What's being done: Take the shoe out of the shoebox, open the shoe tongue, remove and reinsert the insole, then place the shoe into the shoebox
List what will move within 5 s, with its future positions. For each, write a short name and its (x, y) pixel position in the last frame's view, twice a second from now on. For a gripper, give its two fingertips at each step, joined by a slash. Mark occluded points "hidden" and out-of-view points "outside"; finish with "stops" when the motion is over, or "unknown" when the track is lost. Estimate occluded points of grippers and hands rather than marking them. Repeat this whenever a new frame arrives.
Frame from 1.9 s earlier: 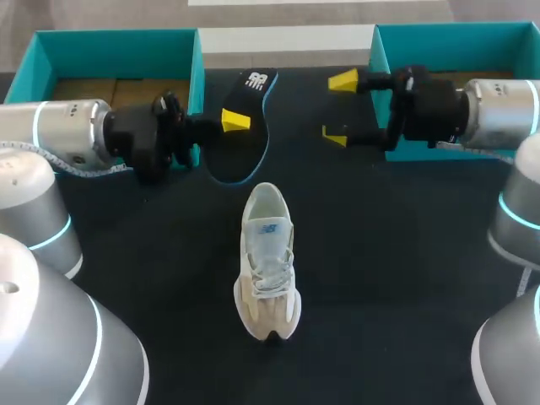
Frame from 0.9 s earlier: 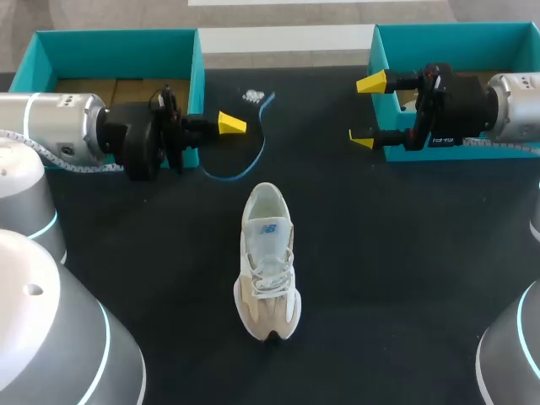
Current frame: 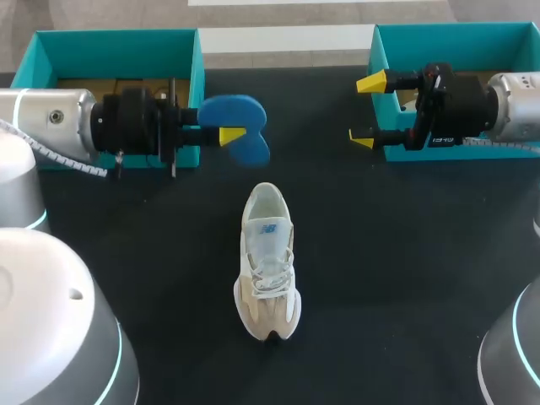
black and blue insole: (239, 127) (235, 117) (238, 120) (243, 131) (248, 145) (256, 161) (258, 163) (260, 165) stops
robot's left gripper: (245, 127)/(245, 131) (243, 118)/(243, 121) (249, 119)/(249, 120) (249, 119)/(249, 118) (250, 128)/(250, 126) (262, 140)/(262, 137) (269, 144)/(269, 142) stops
robot's right gripper: (356, 94)/(349, 136) (356, 94)/(350, 136) (356, 94)/(350, 136) (356, 94)/(349, 136) (353, 98)/(348, 139) (323, 103)/(338, 141) (312, 106)/(344, 142) (265, 115)/(311, 139) (247, 122)/(303, 133) (241, 126)/(301, 125) (223, 129)/(282, 125)

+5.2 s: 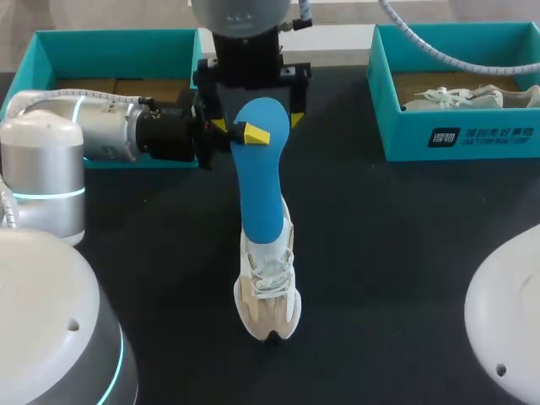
black and blue insole: (261, 167) (261, 167) (261, 167) (261, 167) (261, 167) (261, 167) (261, 167) (261, 167) (260, 168) (250, 130) (247, 105)
robot's left gripper: (268, 145)/(268, 142) (268, 145)/(268, 142) (268, 145)/(268, 142) (268, 145)/(268, 142) (268, 145)/(268, 142) (268, 145)/(268, 142) (268, 145)/(268, 142) (268, 145)/(268, 142) (268, 146)/(268, 144) (258, 119)/(257, 118) (255, 104)/(255, 105)
robot's right gripper: (228, 132)/(287, 127) (223, 128)/(282, 125) (244, 126)/(302, 129) (267, 133)/(316, 141) (276, 121)/(319, 138) (296, 130)/(327, 152) (307, 140)/(322, 168) (315, 146)/(322, 176) stops

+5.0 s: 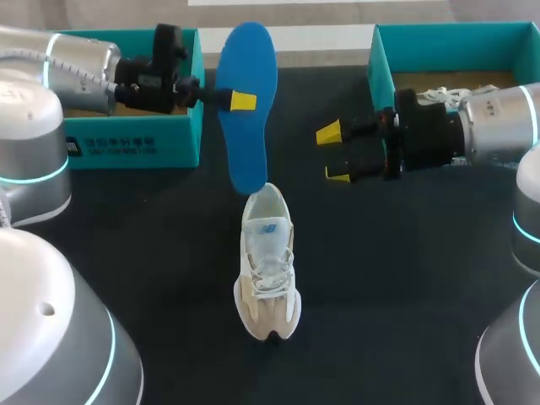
black and blue insole: (247, 105) (248, 102) (255, 105) (251, 125) (249, 137) (251, 138) (258, 138) (274, 136) (279, 136) (281, 136) (284, 131)
robot's left gripper: (255, 104)/(255, 105) (256, 108)/(256, 110) (263, 114)/(263, 117) (259, 131)/(259, 135) (254, 141)/(254, 144) (255, 146)/(256, 149) (262, 144)/(262, 147) (282, 142)/(282, 144) (290, 141)/(290, 143) (290, 142)/(290, 145) (272, 117)/(272, 148)
robot's right gripper: (317, 145)/(325, 175) (317, 145)/(325, 175) (316, 145)/(325, 175) (317, 145)/(325, 175) (317, 145)/(325, 175) (317, 145)/(325, 175) (293, 147)/(303, 178) (273, 156)/(277, 171) (271, 158)/(274, 169) (272, 162)/(272, 163) (275, 159)/(275, 160)

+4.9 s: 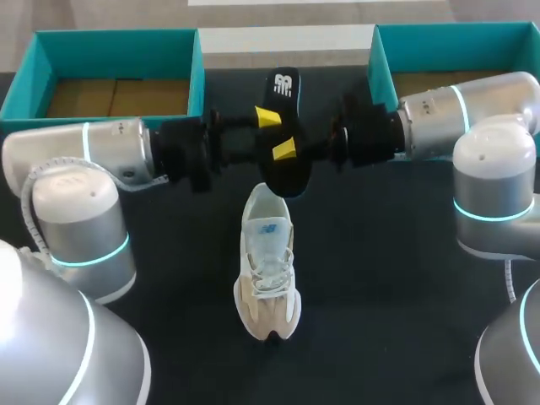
black and blue insole: (283, 135) (288, 117) (288, 104) (283, 101) (277, 107) (264, 125) (263, 130) (264, 149) (265, 169) (266, 184) (265, 185)
robot's left gripper: (279, 124)/(278, 147) (240, 120)/(239, 169) (227, 132)/(223, 183) (220, 157)/(214, 205) (219, 183)/(209, 228) (226, 201)/(218, 245) (233, 202)/(226, 244) (236, 202)/(231, 243) stops
robot's right gripper: (273, 160)/(274, 161) (279, 153)/(280, 153) (275, 145)/(275, 145) (273, 141)/(274, 141) (269, 151)/(269, 150) (257, 166)/(257, 165) (257, 170)/(258, 170) (256, 187)/(256, 187) (256, 206)/(257, 205) (257, 224)/(257, 224) (257, 222)/(259, 218)

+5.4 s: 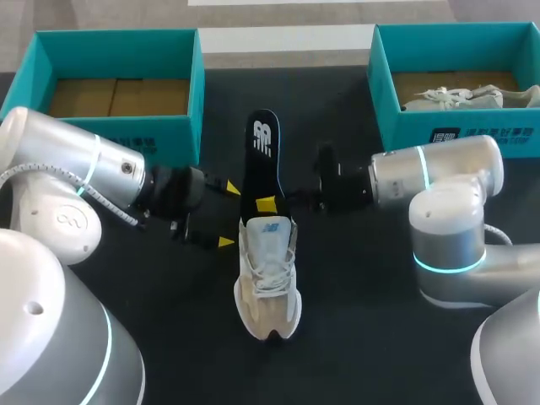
black and blue insole: (265, 186) (266, 199) (267, 210) (264, 217) (265, 231) (264, 232) (264, 248) (265, 253) (266, 256) stops
robot's right gripper: (257, 209)/(259, 205) (261, 224)/(261, 224) (261, 224)/(263, 221) (262, 219)/(262, 218) (264, 234)/(265, 233) (259, 212)/(260, 211) (259, 239)/(259, 239) (256, 221)/(258, 219) (258, 233)/(258, 233) (252, 224)/(255, 222) (249, 187)/(253, 181)

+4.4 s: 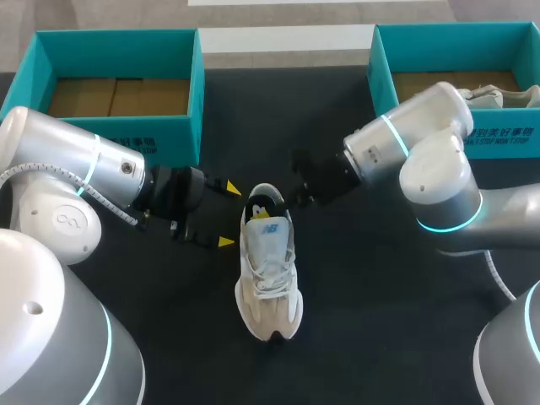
robot's left gripper: (237, 202)/(231, 244) (237, 202)/(231, 244) (237, 202)/(231, 244) (219, 187)/(207, 229) (183, 161)/(171, 203) (161, 149)/(150, 192) stops
robot's right gripper: (253, 229)/(256, 227) (248, 198)/(252, 193) (268, 181)/(273, 179) (272, 186)/(272, 186) (274, 190)/(274, 190) (267, 204)/(267, 204) (265, 214)/(265, 214) (261, 229)/(261, 229) (260, 233)/(260, 233) (265, 223)/(265, 223) (262, 228)/(262, 228)

